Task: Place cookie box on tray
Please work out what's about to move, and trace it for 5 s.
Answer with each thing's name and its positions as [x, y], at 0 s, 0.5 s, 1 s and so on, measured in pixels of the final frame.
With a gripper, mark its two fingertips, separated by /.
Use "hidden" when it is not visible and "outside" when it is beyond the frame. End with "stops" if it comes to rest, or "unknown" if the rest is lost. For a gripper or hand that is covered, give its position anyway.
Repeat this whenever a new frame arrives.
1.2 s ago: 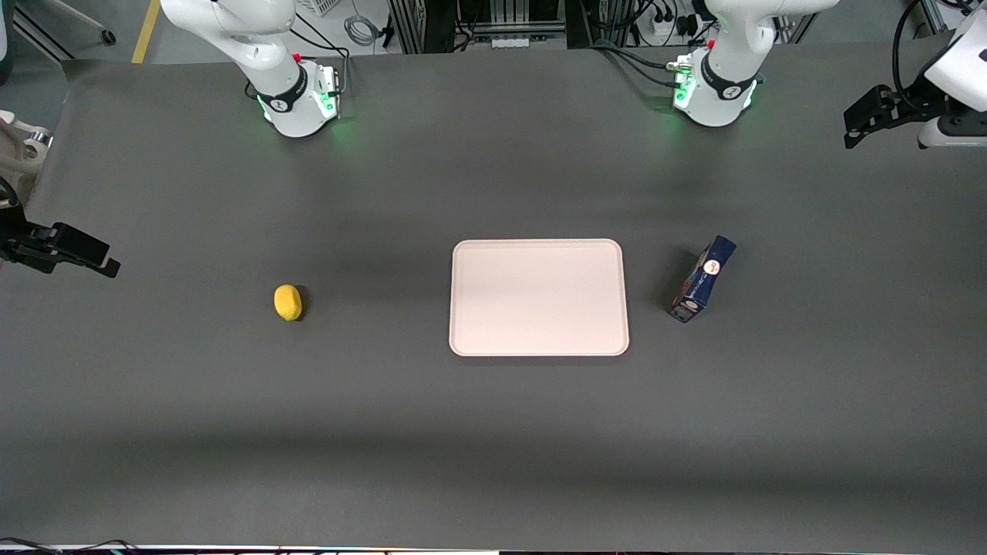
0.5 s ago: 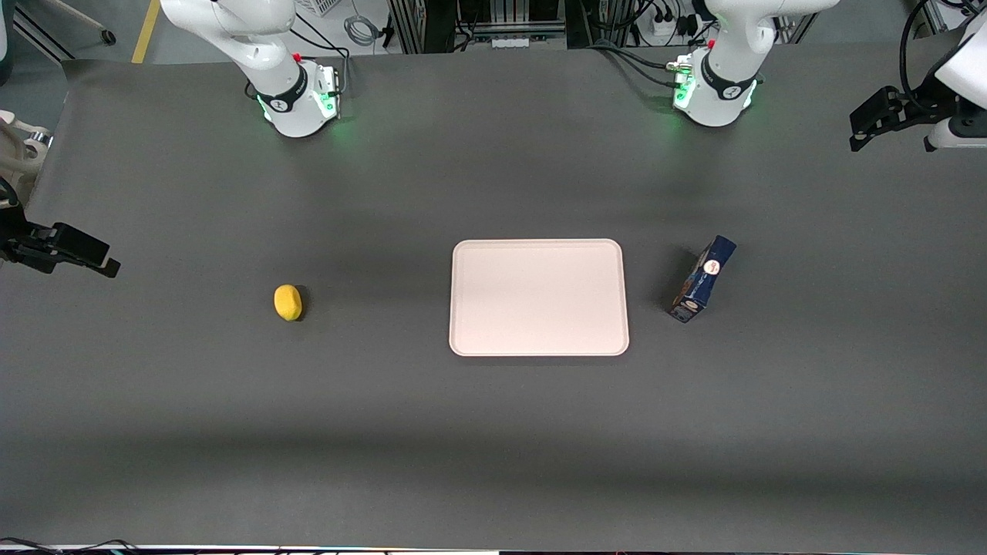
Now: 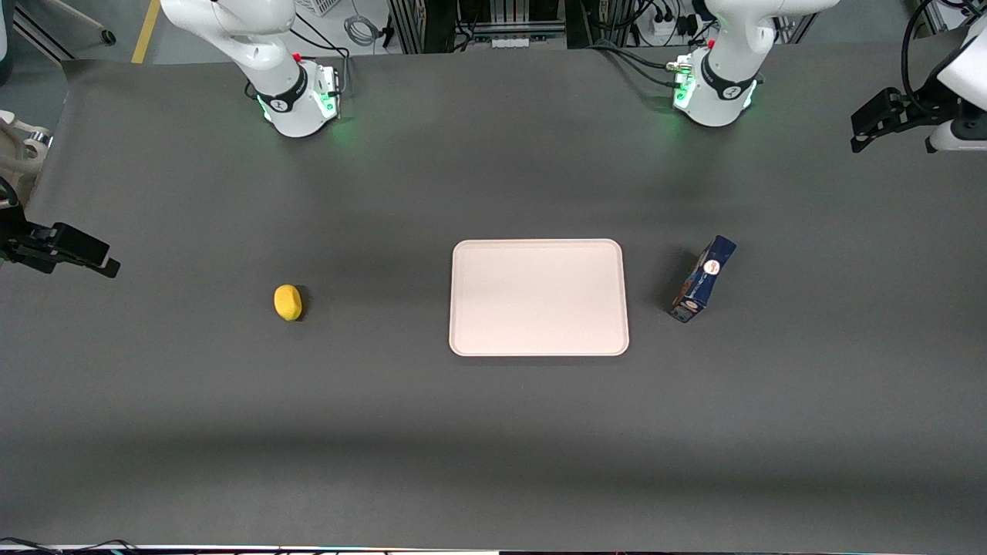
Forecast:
dark blue cookie box: [702, 279] [702, 279] [702, 279] [702, 279] [702, 279] [701, 279] [704, 277] [666, 278] [618, 281] [608, 301] [608, 302]
right gripper: [854, 151]/[853, 120] [822, 136]/[825, 104] [747, 195]/[759, 179] [702, 246]/[724, 248] [688, 262]/[714, 274] [686, 273]/[713, 284] [690, 273]/[716, 280] [653, 276]/[679, 279] [605, 279]/[631, 279] [591, 298]/[620, 296] [599, 293]/[631, 291]

